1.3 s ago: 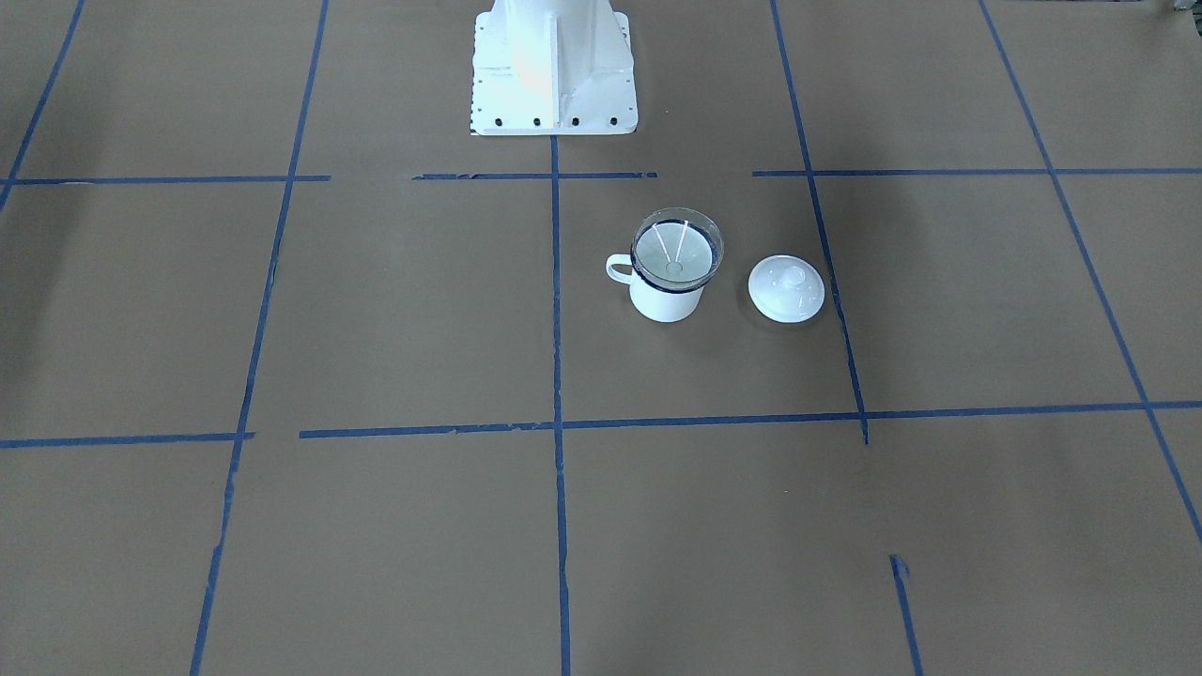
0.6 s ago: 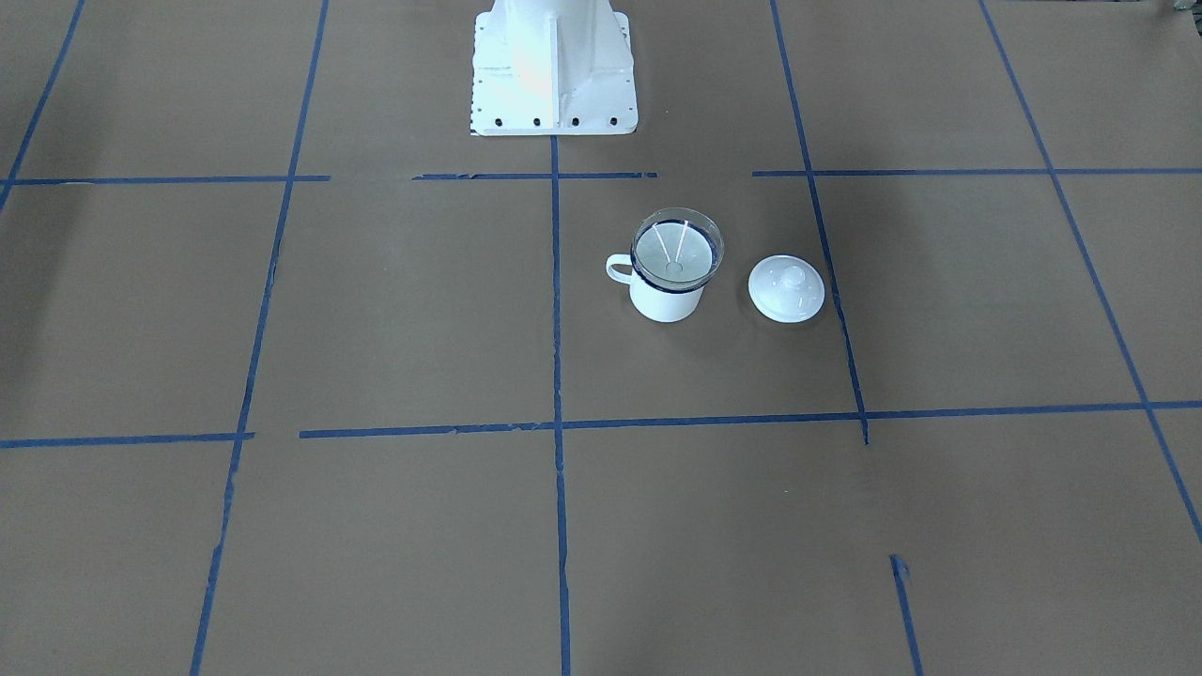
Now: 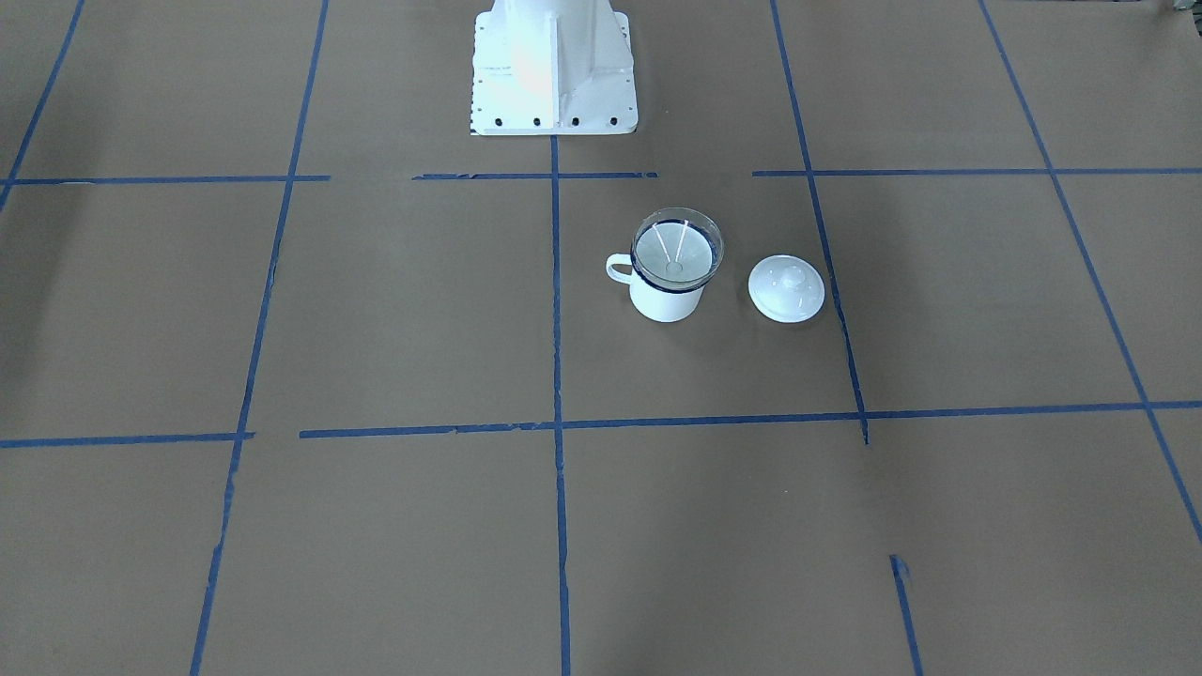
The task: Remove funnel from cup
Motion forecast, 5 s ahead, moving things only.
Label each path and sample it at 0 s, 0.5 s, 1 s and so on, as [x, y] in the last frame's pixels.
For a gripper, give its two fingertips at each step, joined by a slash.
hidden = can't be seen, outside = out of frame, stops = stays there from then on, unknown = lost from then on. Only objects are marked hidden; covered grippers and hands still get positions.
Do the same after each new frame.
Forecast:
clear plastic funnel: [676, 253] [676, 253] [676, 253] [676, 253] [676, 253] [676, 253] [676, 253] [677, 251] [690, 242] [719, 222] [736, 292]
robot's left gripper: outside [1190, 298]/[1102, 267] [846, 287]/[773, 279] [681, 253]/[610, 265] [653, 252]/[588, 268] [653, 255]/[595, 270] [656, 257]/[617, 267] [650, 256]/[625, 263] [640, 240]/[637, 241] [663, 217]/[660, 217] [687, 278]/[685, 279]

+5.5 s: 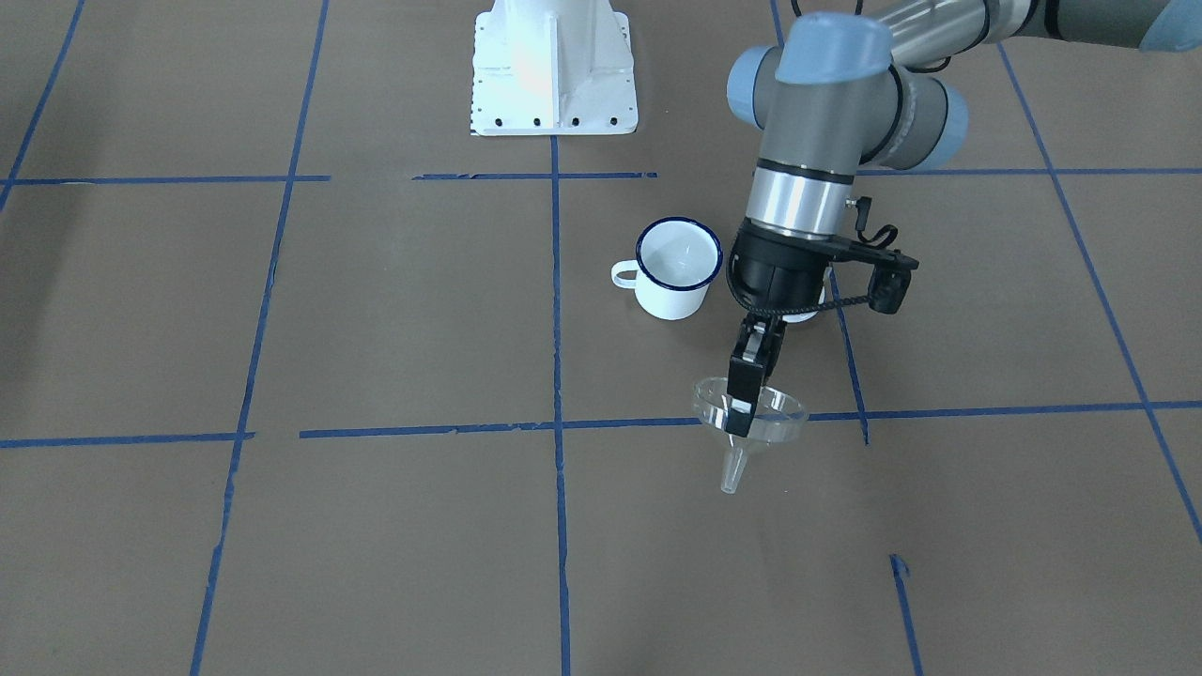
clear plastic funnel: [748, 417] [796, 497] [806, 523] [809, 537] stops
robot's left gripper: [734, 429]/[733, 431] [795, 523]/[795, 524] [816, 545]/[816, 547] [814, 544]/[815, 547] [813, 529]/[807, 551] [812, 448]/[770, 475] [874, 351]/[804, 358] [901, 283]/[833, 295] [850, 283]/[786, 295] [833, 289]/[773, 298] [830, 280]/[771, 287]

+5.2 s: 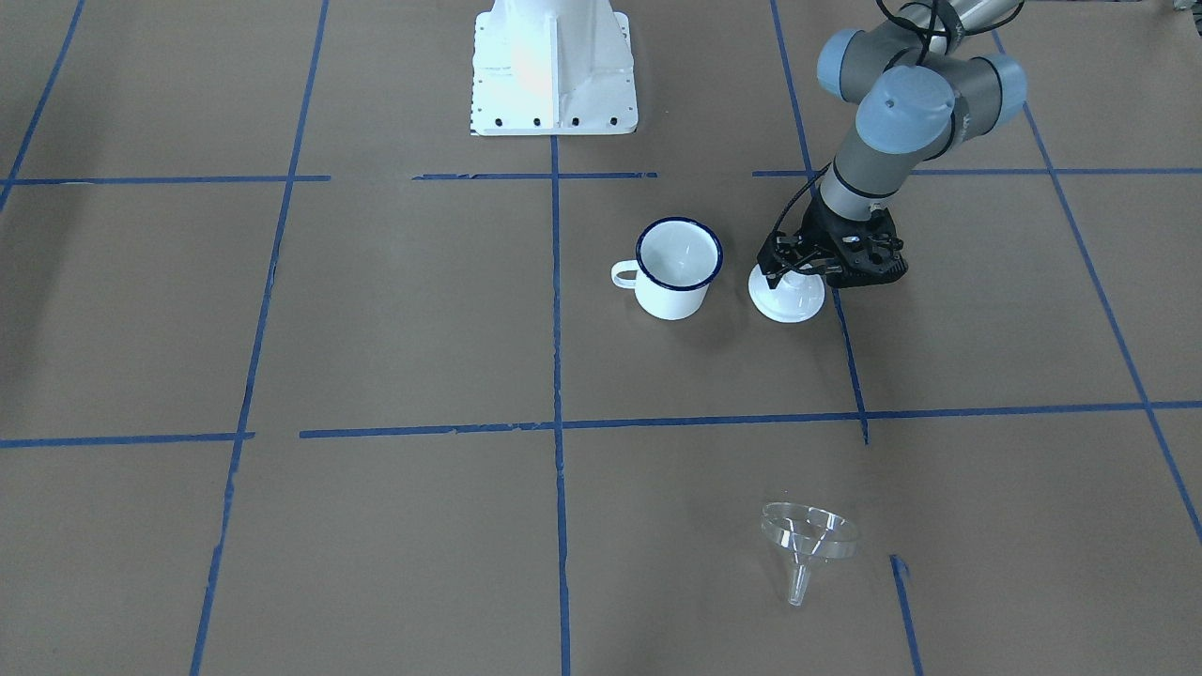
white round lid: [785, 287] [785, 287] [784, 286] [783, 284] [775, 274] [746, 235] [719, 205] [704, 220] [689, 235] [678, 246] [679, 246]
robot's left gripper: [827, 279]/[771, 285] [816, 275]/[765, 279] [807, 275]/[767, 278] [795, 274]/[773, 275] [798, 256]/[776, 257] [796, 196]/[770, 199] [724, 185]/[698, 190] [693, 218]/[668, 224] stops

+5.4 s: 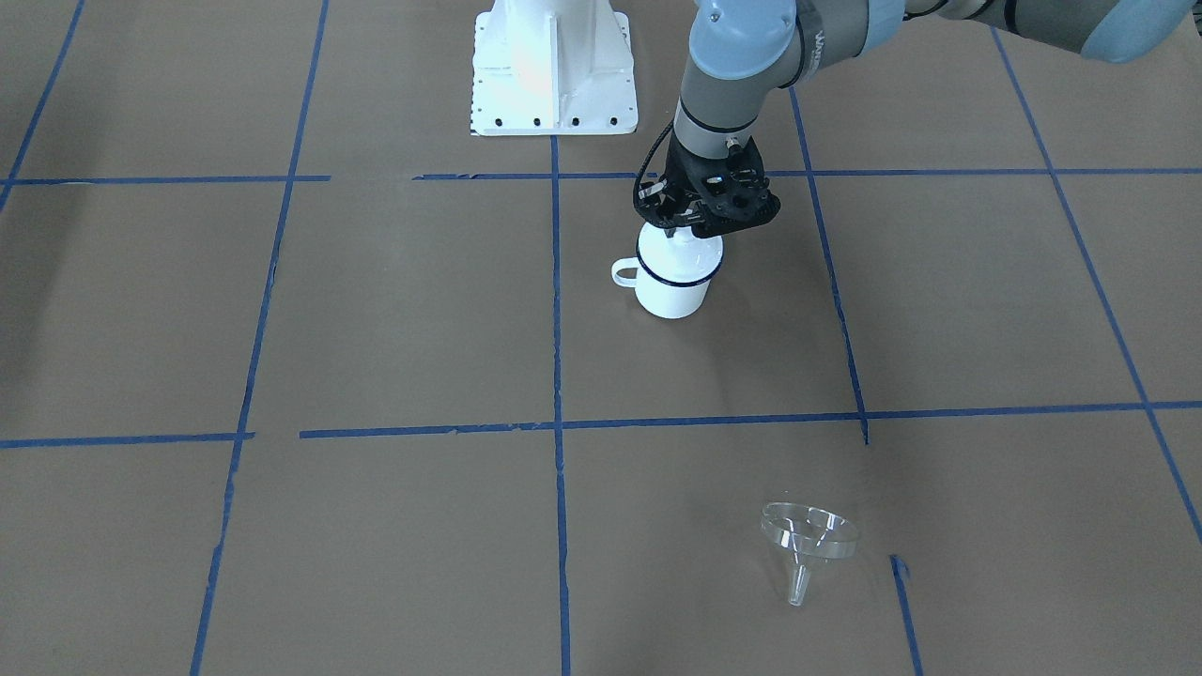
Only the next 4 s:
robot's left gripper: [693, 227]/[669, 233] [694, 227]/[669, 233] [695, 228]/[670, 234] [712, 220]/[655, 233] [761, 209]/[690, 217] [985, 248]/[899, 244] outside outside outside

